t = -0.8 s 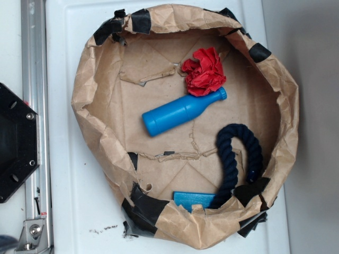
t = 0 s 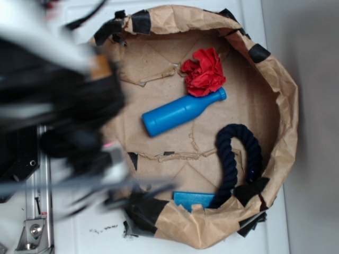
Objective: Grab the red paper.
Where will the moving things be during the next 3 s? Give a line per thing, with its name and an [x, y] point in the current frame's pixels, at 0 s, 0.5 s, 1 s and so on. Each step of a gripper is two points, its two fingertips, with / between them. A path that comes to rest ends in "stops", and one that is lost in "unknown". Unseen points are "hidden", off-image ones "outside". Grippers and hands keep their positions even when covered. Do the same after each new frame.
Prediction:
black robot gripper: [69, 156]/[82, 114] [117, 132]/[128, 90] [164, 108]/[175, 66] [186, 102]/[192, 60] [208, 95]/[209, 54] [205, 87]/[206, 61] [203, 86]/[203, 66]

